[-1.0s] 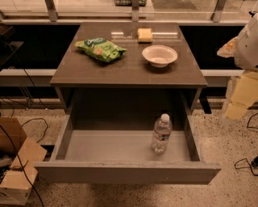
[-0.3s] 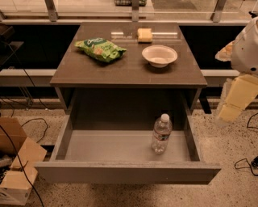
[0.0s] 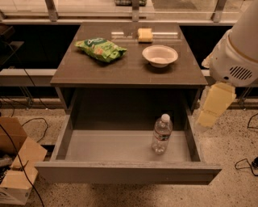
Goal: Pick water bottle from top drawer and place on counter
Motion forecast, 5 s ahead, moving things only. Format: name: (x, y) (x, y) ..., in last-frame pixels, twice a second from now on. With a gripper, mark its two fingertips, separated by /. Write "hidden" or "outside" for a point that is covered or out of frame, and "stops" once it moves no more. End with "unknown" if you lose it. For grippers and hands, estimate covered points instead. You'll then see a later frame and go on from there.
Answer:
clear plastic water bottle: (162, 135) (162, 135) (162, 135) (162, 135) (162, 135) (162, 136) (162, 138) (166, 126) (173, 100) (175, 74) (164, 44)
robot gripper with yellow fingers: (200, 129)/(198, 120) (185, 141)/(184, 129) (180, 148)/(181, 137) (168, 147)/(170, 135) (155, 146)/(158, 134) (152, 144)/(156, 133) (155, 138)/(156, 132) (159, 125)/(161, 119) (166, 101)/(167, 95) (171, 75)/(171, 67) (163, 41)/(163, 34)

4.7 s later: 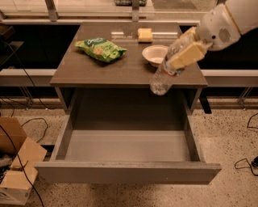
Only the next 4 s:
clear plastic water bottle: (173, 64) (160, 33) (146, 29) (132, 38) (125, 47) (123, 52) (122, 52) (123, 55) (129, 65)
robot gripper with yellow fingers: (170, 66)/(170, 58) (159, 29)/(159, 21) (145, 24)/(145, 17) (128, 35)/(128, 29) (120, 46)/(120, 40) (116, 54)/(117, 47) (117, 54)/(117, 47) (118, 58)/(117, 48) (115, 67)/(112, 51)

